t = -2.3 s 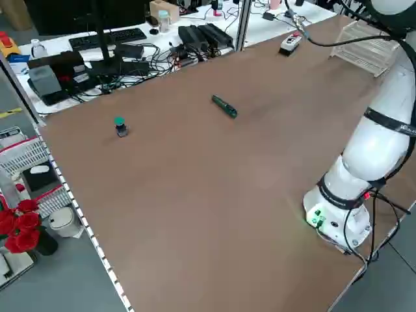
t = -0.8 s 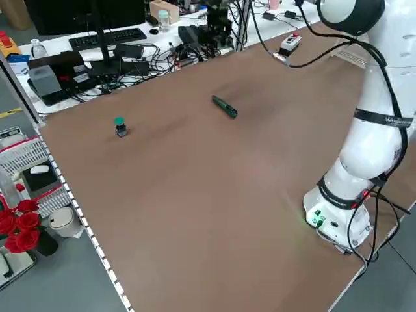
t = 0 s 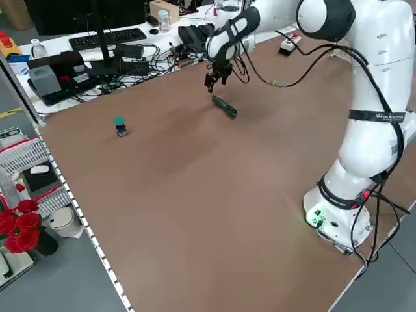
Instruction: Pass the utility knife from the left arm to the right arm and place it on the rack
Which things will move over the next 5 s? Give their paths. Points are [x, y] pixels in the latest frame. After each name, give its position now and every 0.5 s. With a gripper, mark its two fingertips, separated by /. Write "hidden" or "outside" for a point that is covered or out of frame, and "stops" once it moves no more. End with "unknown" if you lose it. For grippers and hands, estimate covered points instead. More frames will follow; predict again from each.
dark green utility knife: [224, 107] [224, 107] [224, 107] [224, 107] [225, 101] [225, 96] [230, 86] [251, 53] [272, 24] [294, 14] [302, 14]
left black gripper: [210, 92]/[224, 84] [211, 96]/[223, 89] [213, 101]/[222, 95] [214, 106]/[221, 101] [214, 101]/[220, 96] [214, 96]/[219, 91] [219, 86]/[223, 81] [243, 55]/[248, 51] [269, 28]/[274, 24] [294, 18]/[298, 15] [303, 17]/[307, 14]

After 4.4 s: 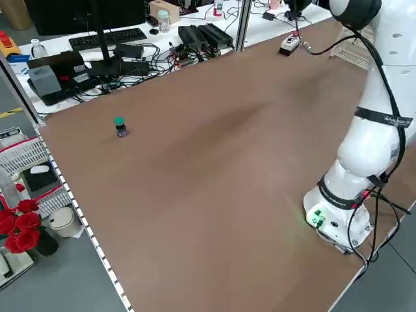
dark green utility knife: [292, 14] [301, 14] [309, 13] [312, 11] [315, 10] [319, 9] stops
left black gripper: [292, 18]/[296, 16] [301, 17]/[305, 14] [309, 16]/[313, 13] [313, 14]/[316, 11] [316, 12]/[319, 10] stops

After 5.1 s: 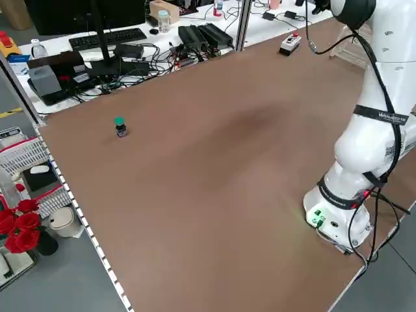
dark green utility knife: [320, 8] hidden hidden hidden hidden hidden hidden [363, 25] [363, 27] [364, 30] [365, 33]
left black gripper: [318, 11]/[322, 8] [315, 10]/[319, 7] [312, 10]/[316, 5] [309, 9]/[313, 4] outside outside outside outside outside outside outside
right black gripper: [326, 8]/[328, 5] outside outside outside outside outside outside [370, 24]/[369, 20] [371, 27]/[370, 23] [371, 31]/[372, 27] [372, 35]/[373, 31]

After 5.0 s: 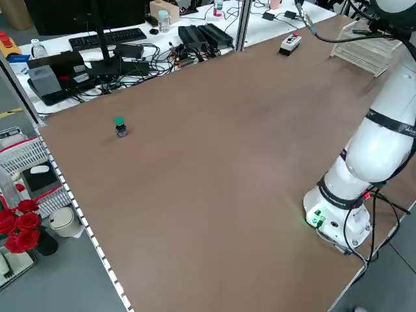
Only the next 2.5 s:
right black gripper: [372, 35]/[373, 31] [372, 38]/[375, 34] [373, 34]/[377, 30] [373, 30]/[379, 25] [373, 28]/[380, 22] outside

